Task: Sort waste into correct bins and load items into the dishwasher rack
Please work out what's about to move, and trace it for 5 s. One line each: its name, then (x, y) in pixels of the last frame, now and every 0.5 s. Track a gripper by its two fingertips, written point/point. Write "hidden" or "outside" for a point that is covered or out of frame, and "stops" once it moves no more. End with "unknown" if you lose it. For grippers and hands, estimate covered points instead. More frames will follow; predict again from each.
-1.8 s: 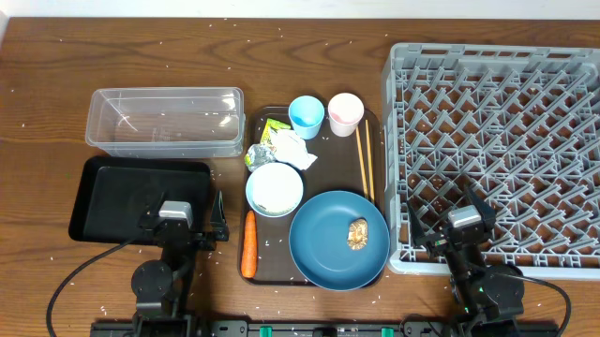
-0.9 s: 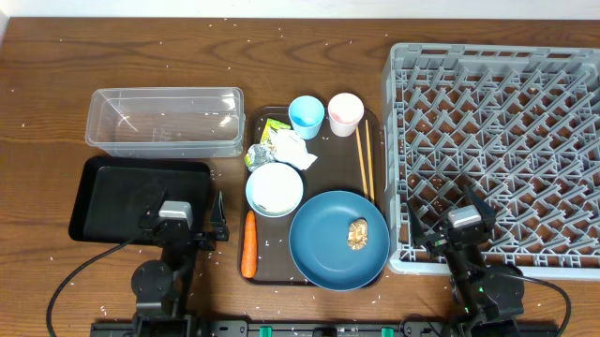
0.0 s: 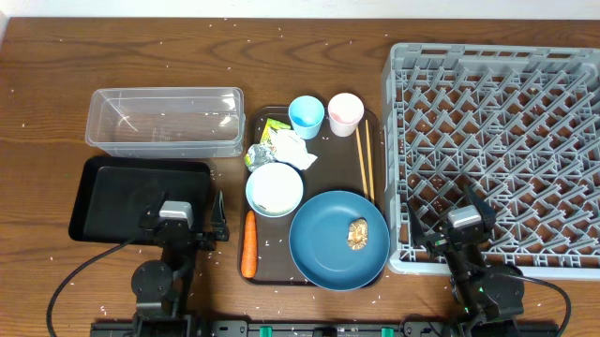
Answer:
light blue cup: (306, 117) (306, 117) (306, 117) (306, 117) (306, 117) (305, 117) (304, 118) (326, 108) (342, 125) (353, 139) (357, 136)
robot's left gripper: (172, 191)/(220, 193) (204, 184)/(248, 204) (207, 127)/(251, 141) (252, 98)/(291, 102) (281, 97)/(319, 105) (283, 111)/(303, 113) (290, 116)/(291, 116) (310, 103)/(311, 103) (333, 117)/(334, 118) (343, 128)/(343, 129) (338, 121)/(350, 133)
robot's right gripper: (408, 202)/(458, 186) (401, 205)/(448, 185) (409, 175)/(459, 161) (387, 159)/(430, 154) (406, 158)/(451, 168) (407, 168)/(453, 179) (408, 168)/(453, 179) (381, 148)/(413, 143) (365, 152)/(376, 115) (370, 167)/(367, 130) (369, 162)/(367, 136)

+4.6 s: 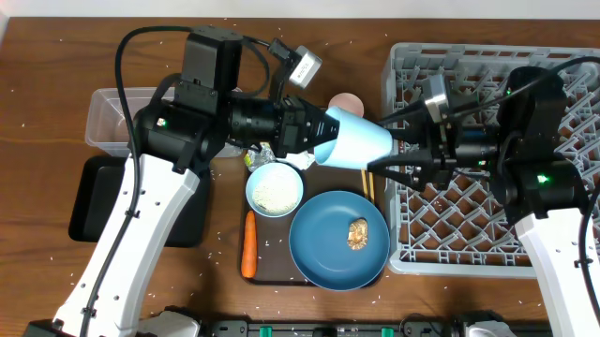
light blue cup: (353, 140) (357, 134) (437, 146) (524, 175) (582, 209) (582, 215) (576, 215) (576, 215) (576, 215) hidden hidden
robot's left gripper: (344, 130)/(344, 130) (332, 117)/(350, 132) (287, 118)/(318, 125) (281, 116)/(313, 123) (281, 116)/(313, 124) (281, 118)/(312, 125) (283, 111)/(314, 120) (279, 119)/(309, 128) (279, 119)/(309, 127) (284, 99)/(315, 109) (310, 87)/(336, 96)
robot's right gripper: (370, 163)/(368, 134) (367, 157)/(368, 133) (428, 153)/(451, 152) (562, 197)/(580, 225) outside (593, 196)/(596, 235) (555, 173)/(567, 195) (586, 209)/(586, 209) outside outside (535, 167)/(552, 190)

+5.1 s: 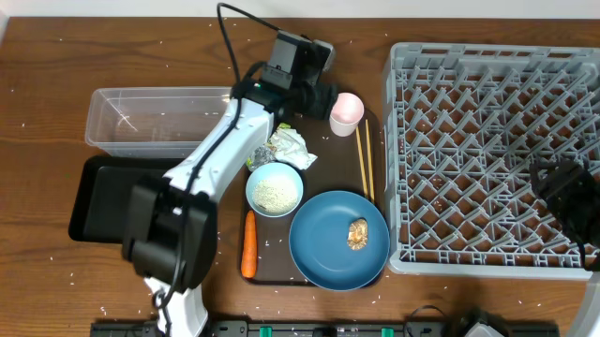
pink cup: (345, 114) (341, 118) (337, 123) (339, 108) (364, 124) (376, 143) (377, 146) (411, 145) (501, 144) (579, 189) (570, 191)
robot's left gripper: (310, 90)/(336, 98) (319, 109)/(335, 113) (321, 121)/(322, 121) (321, 99)/(322, 99) (350, 118)/(350, 118) (361, 132)/(361, 132) (365, 137)/(366, 137) (352, 113)/(372, 134) (319, 109)/(356, 123) stops
robot's right gripper: (533, 168)/(552, 191) (530, 171)/(549, 194) (527, 173)/(548, 197) (492, 162)/(514, 170) (443, 163)/(455, 146) (402, 174)/(410, 140) (379, 169)/(385, 140) (388, 166)/(402, 145) (501, 157)/(524, 169) (582, 188)/(588, 214) (575, 182)/(577, 207)

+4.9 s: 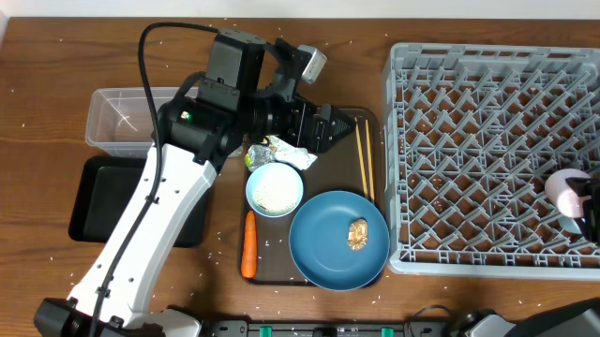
pink cup: (569, 192) (573, 186) (557, 183) (550, 190) stops
crumpled white napkin: (292, 149) (292, 149) (292, 149) (292, 149) (292, 149) (292, 149) (280, 146) (249, 137) (218, 129) (202, 125) (200, 124)
robot's left gripper: (317, 111)/(354, 125) (317, 111)/(354, 125) (316, 112)/(354, 126) (289, 133)/(332, 142) (250, 146)/(294, 152) (269, 136)/(305, 140) (284, 146)/(292, 147) (262, 103)/(264, 103) (176, 112)/(206, 103) (251, 123)/(282, 128) (249, 139)/(279, 145)
robot's right gripper: (573, 184)/(575, 209) (576, 178)/(577, 204) (567, 170)/(568, 203) (537, 152)/(552, 175) (466, 167)/(490, 175) stops

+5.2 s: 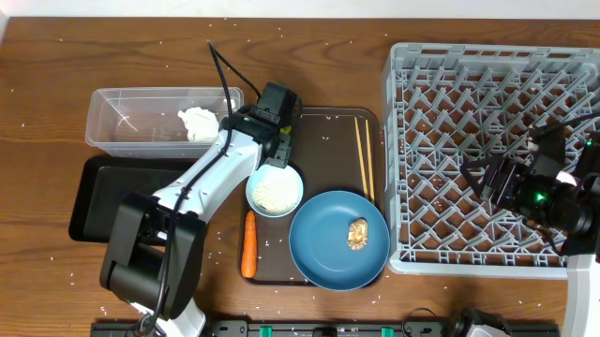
yellow and silver foil wrapper: (267, 144) (267, 144) (275, 144) (275, 124) (235, 99) (211, 106) (215, 125) stops
robot's left gripper: (246, 144)/(276, 151) (247, 149)/(270, 155) (261, 155)/(263, 155) (259, 146)/(260, 146) (206, 119)/(207, 119) (172, 127)/(200, 122) (186, 135)/(213, 132) (255, 170)/(280, 174) (265, 175)/(303, 184) (285, 180)/(304, 183) (294, 185)/(308, 186)

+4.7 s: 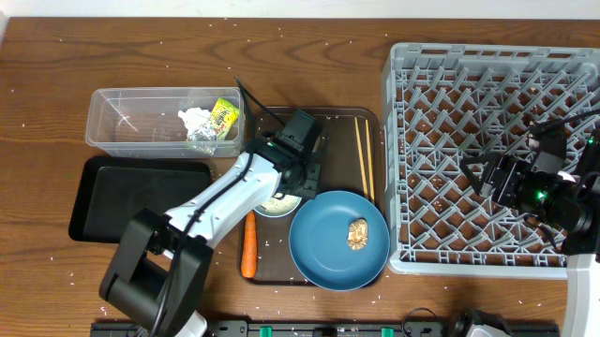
light blue bowl: (275, 189) (275, 189) (274, 189) (272, 188) (258, 182) (244, 177) (220, 175) (179, 180) (138, 185) (128, 185) (128, 184)
white rice: (275, 193) (275, 193) (274, 193) (272, 192) hidden hidden hidden hidden (137, 221) stops
robot's left gripper: (294, 184)/(313, 186) (294, 185)/(307, 185) (294, 181)/(306, 181) (294, 185)/(301, 185) (295, 184)/(296, 184) (294, 169)/(295, 169) (209, 158)/(210, 157) (142, 158)/(142, 158) (133, 176)/(133, 176) (127, 177)/(127, 177) (134, 176)/(134, 176)

